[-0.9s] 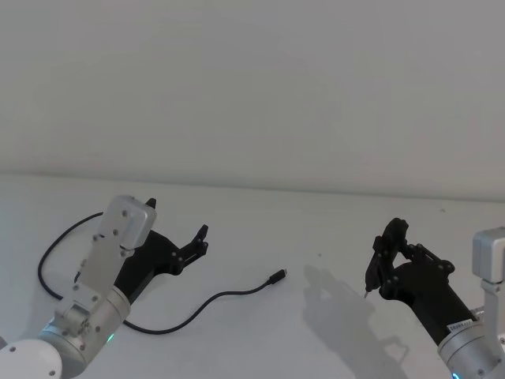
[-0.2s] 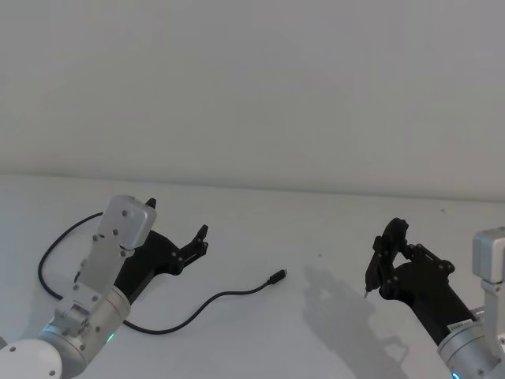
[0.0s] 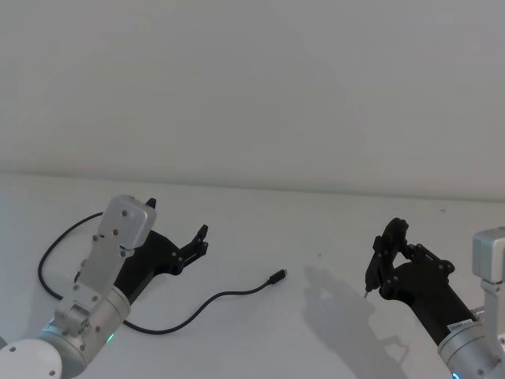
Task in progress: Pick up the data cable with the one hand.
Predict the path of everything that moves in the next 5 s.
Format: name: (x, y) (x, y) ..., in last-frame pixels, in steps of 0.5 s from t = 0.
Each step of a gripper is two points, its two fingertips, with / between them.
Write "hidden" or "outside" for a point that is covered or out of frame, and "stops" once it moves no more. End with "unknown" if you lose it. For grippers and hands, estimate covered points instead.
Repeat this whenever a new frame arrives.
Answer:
black electric screwdriver: (383, 254) (383, 254) (383, 254) (383, 254) (383, 254) (383, 254) (383, 254) (383, 253) (383, 251) (360, 246) (331, 244)
robot's left gripper: (149, 197)/(198, 223) (149, 197)/(198, 223) (158, 209)/(205, 238) (177, 230)/(217, 265) (188, 257)/(221, 295) (196, 263)/(227, 300) (211, 270)/(241, 308) (218, 278)/(245, 313) (225, 287)/(240, 306) (229, 296)/(231, 299) (229, 296)/(231, 299)
robot's right gripper: (375, 231)/(390, 228) (375, 231)/(390, 228) (375, 231)/(390, 228) (375, 231)/(390, 228) (375, 231)/(390, 228) (375, 231)/(390, 228) (375, 231)/(390, 228) (375, 231)/(390, 227) (374, 230)/(389, 226) (349, 225)/(364, 221) (320, 224)/(334, 220)

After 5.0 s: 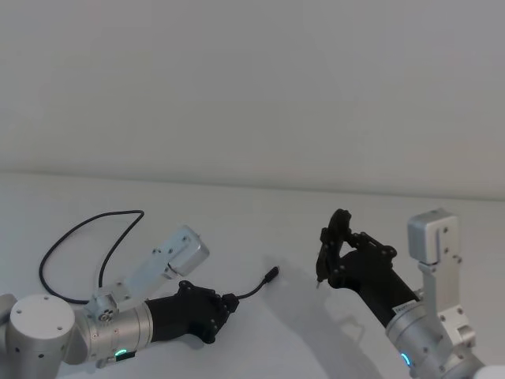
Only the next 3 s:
black electric screwdriver: (331, 244) (314, 238) (301, 234) (289, 230) (285, 225) (286, 223) (288, 222)
robot's right gripper: (320, 224)/(334, 220) (301, 221)/(314, 215) (286, 211)/(300, 205) (274, 210)/(287, 204) (272, 206)/(284, 200) (275, 203)/(287, 198) (276, 204)/(288, 198)

